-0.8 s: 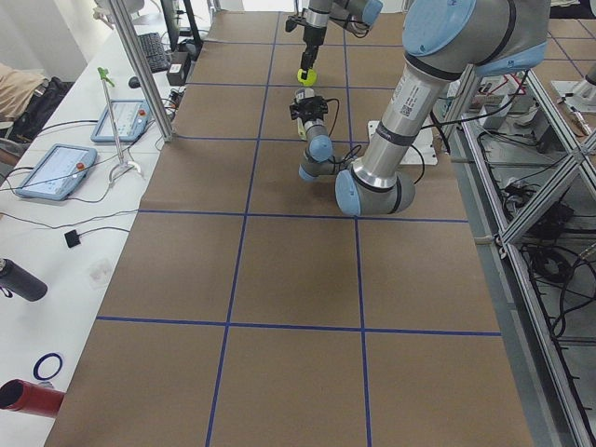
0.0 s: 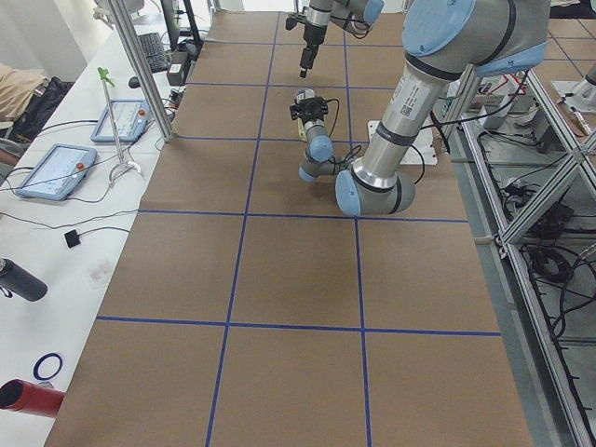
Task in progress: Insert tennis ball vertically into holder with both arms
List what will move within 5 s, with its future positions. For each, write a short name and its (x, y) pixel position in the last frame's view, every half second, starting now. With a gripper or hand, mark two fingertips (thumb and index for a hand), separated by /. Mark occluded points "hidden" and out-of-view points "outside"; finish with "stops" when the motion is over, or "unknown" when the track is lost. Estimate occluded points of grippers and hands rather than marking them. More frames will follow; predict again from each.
human hand on the left: outside outside outside outside outside outside (8, 46)/(3, 39) (20, 49)/(21, 47) (35, 52)/(43, 56) (48, 53)/(60, 57) (57, 46)/(65, 41)
human hand on the right: outside outside outside outside outside outside outside outside outside (40, 46)/(49, 46) (65, 68)/(71, 71)
robot's left gripper: (297, 100)/(315, 97) (296, 100)/(315, 97) (295, 100)/(316, 97) (297, 93)/(318, 89) (296, 81)/(318, 77) (284, 79)/(307, 74) (257, 83)/(280, 78) (217, 119)/(241, 109) (190, 173)/(211, 156) (163, 204)/(181, 182) (132, 251)/(152, 228)
robot's right gripper: (303, 77)/(309, 69) (303, 76)/(309, 68) (297, 71)/(302, 63) (295, 70)/(300, 61) (287, 61)/(292, 52) (270, 35)/(272, 26) (259, 11)/(260, 1) (264, 2)/outside stops

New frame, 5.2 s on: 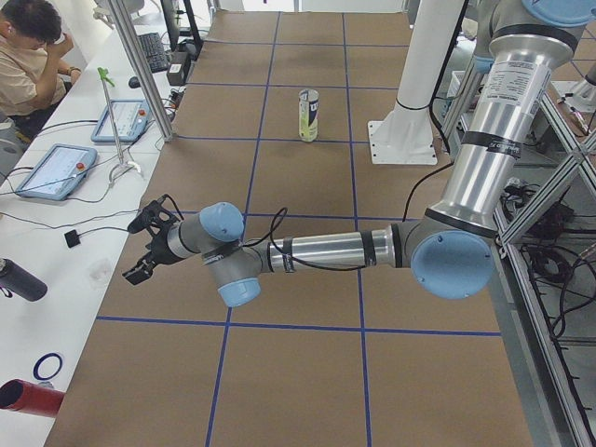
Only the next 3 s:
robot's left gripper: (128, 275)/(149, 249) (156, 313)/(175, 282) (184, 300)/(196, 267) (201, 317)/(211, 284) (227, 328)/(236, 294) (245, 332)/(252, 298) (252, 337)/(258, 303)
robot's right gripper: (267, 3)/outside (268, 4)/outside (271, 6)/outside (273, 7)/outside (276, 9)/(276, 0) (287, 9)/(289, 0) (298, 6)/outside

